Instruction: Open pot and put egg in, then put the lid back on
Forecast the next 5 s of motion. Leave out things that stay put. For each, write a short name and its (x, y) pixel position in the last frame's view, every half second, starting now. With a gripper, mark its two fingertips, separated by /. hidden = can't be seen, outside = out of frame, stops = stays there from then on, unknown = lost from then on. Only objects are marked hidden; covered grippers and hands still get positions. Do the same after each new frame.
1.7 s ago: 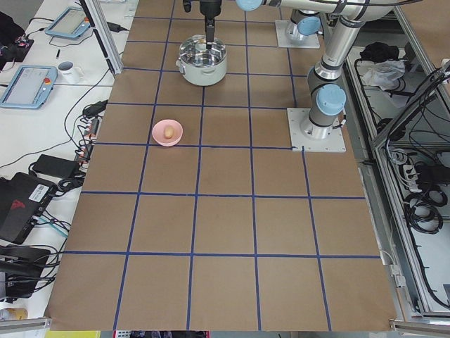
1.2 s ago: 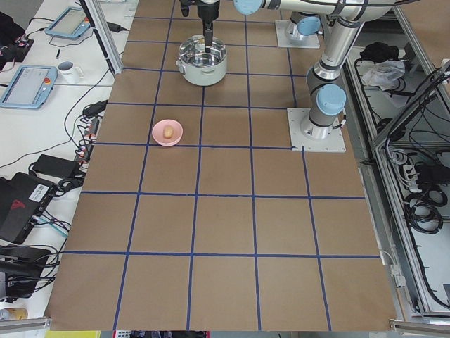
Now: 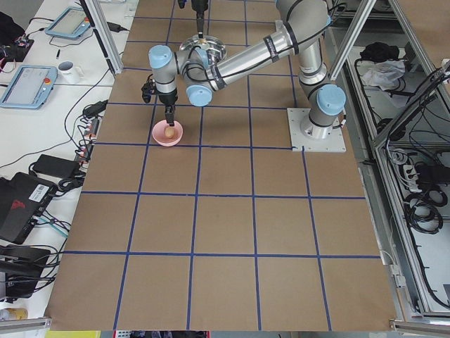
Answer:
glass pot lid: (202, 51) (202, 51) (202, 50) (202, 50) (201, 44) (202, 26) (202, 8) (202, 0) stops
robot's left gripper: (172, 125)/(173, 110) (172, 134)/(173, 120) (170, 135)/(171, 121) (169, 136)/(171, 121) (169, 137)/(170, 123) (169, 139)/(169, 125) (169, 140)/(169, 125) (169, 140)/(170, 126) stops
robot's right gripper: (202, 39)/(202, 28) (203, 46)/(204, 35) (204, 49)/(204, 39) (204, 49)/(205, 43) (202, 44)/(203, 39) (200, 21)/(200, 15) outside outside stops

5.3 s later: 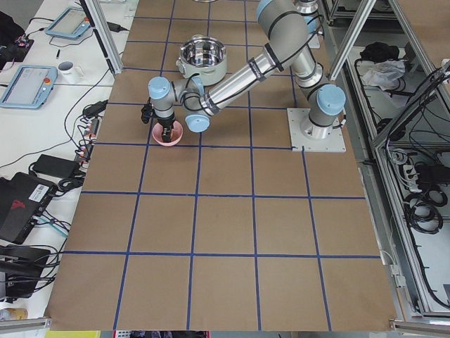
brown egg: (169, 132) (169, 130) (168, 129) (168, 127) (181, 91) (193, 56) (201, 50) (204, 52) (206, 53) stops
robot's left gripper: (169, 142)/(171, 129) (170, 140)/(172, 128) (170, 140)/(172, 129) (170, 128)/(172, 117) (178, 86)/(177, 76) (195, 56)/(193, 47) (204, 55)/(202, 47) (205, 55)/(203, 43) (204, 47)/(202, 33) (218, 46)/(216, 31) (220, 49)/(221, 35)
robot's right gripper: outside outside outside outside outside outside outside outside outside outside (206, 18)/(204, 13)

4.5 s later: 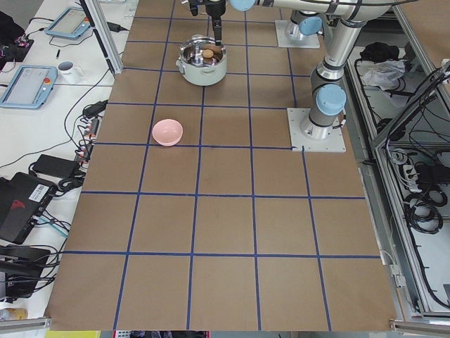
robot's right gripper: outside (206, 17)/(204, 11) (203, 37)/(201, 32) (204, 45)/(202, 39) (205, 46)/(203, 40) (207, 47)/(205, 42) stops

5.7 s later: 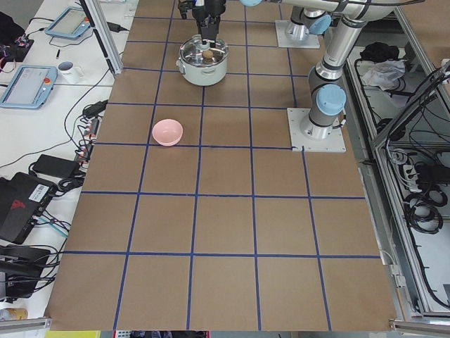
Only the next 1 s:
robot's right gripper: (205, 47)/(202, 37) (206, 35)/(203, 25) (203, 11)/(203, 0)

